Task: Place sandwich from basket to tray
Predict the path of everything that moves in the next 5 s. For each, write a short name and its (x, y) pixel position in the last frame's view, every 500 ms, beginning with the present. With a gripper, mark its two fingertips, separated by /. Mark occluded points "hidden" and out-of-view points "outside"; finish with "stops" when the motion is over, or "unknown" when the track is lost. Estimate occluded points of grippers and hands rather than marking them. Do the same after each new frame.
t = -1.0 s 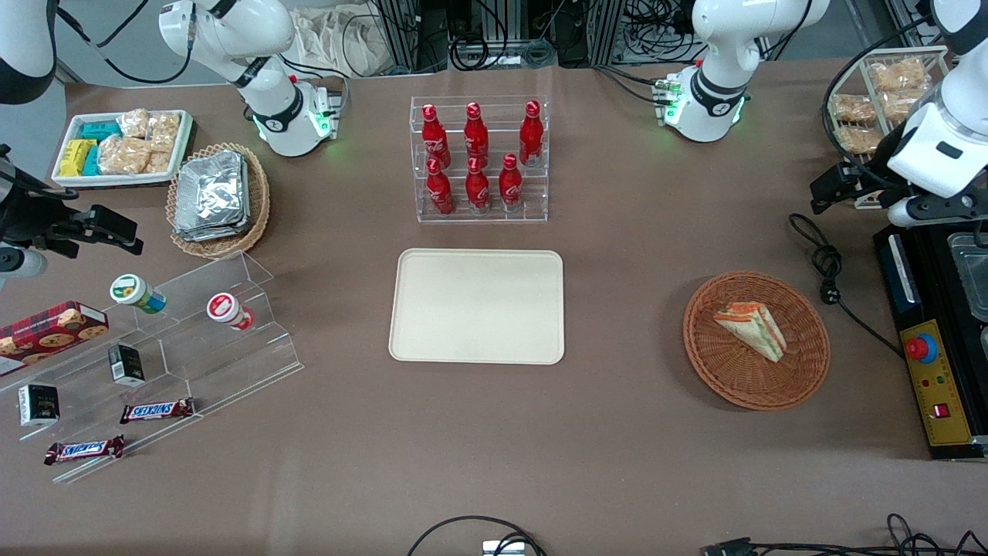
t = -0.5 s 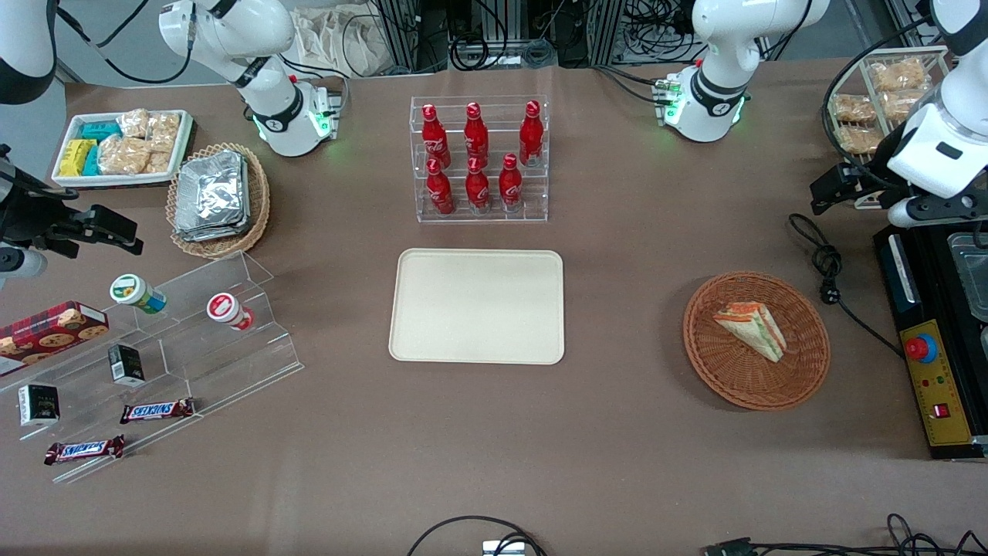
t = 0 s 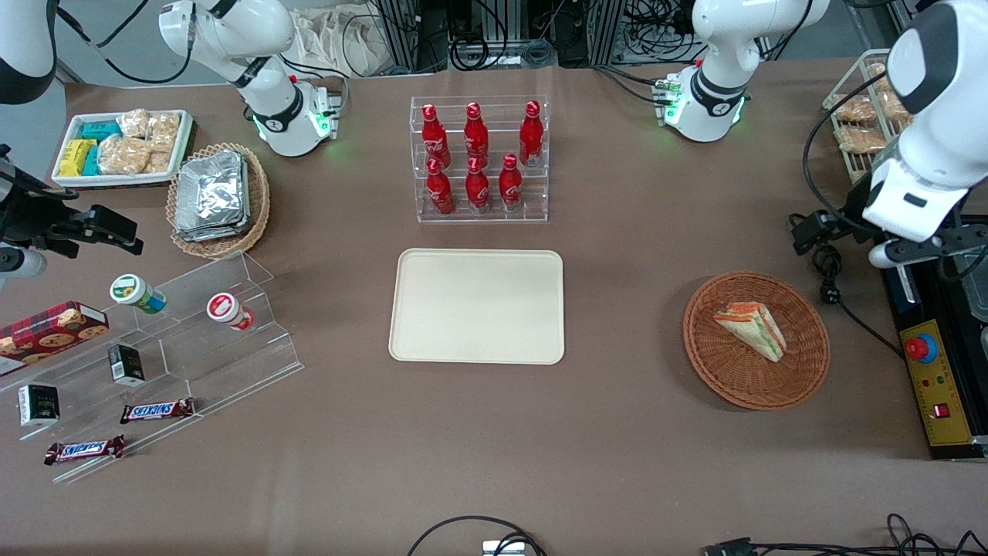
wrapped triangular sandwich: (752, 329) (752, 329) (752, 329) (752, 329) (752, 329) (752, 329) (755, 330) (774, 334) (768, 319) (730, 283) (628, 252)
gripper: (800, 250)/(854, 238) (776, 296)/(816, 273) (762, 318)/(795, 289) (746, 324)/(775, 295) (740, 327)/(770, 299) (736, 326)/(762, 301) (750, 319)/(762, 311) (776, 317)/(783, 315) (786, 302)/(795, 302) (739, 255)/(750, 257) (627, 219)/(636, 221)

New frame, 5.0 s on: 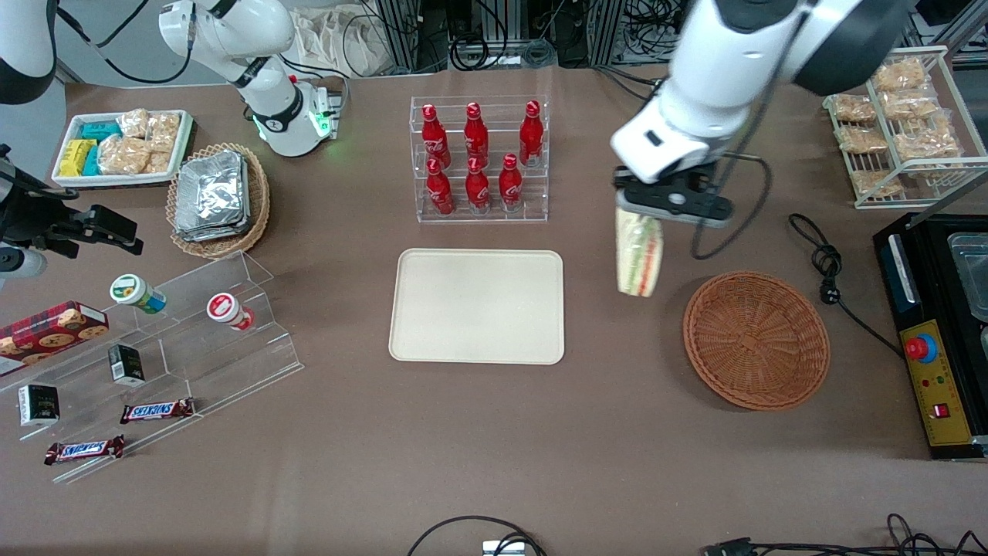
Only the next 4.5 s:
wrapped triangular sandwich: (638, 250) (549, 272) (539, 314) stops
gripper: (641, 220)/(650, 221) (548, 243)/(556, 245) (540, 288)/(547, 289) (532, 289)/(539, 291) (537, 294)/(543, 295) (527, 299)/(550, 303) (513, 298)/(554, 305) (521, 313)/(565, 318) (581, 323)/(631, 324) (732, 289)/(788, 284)

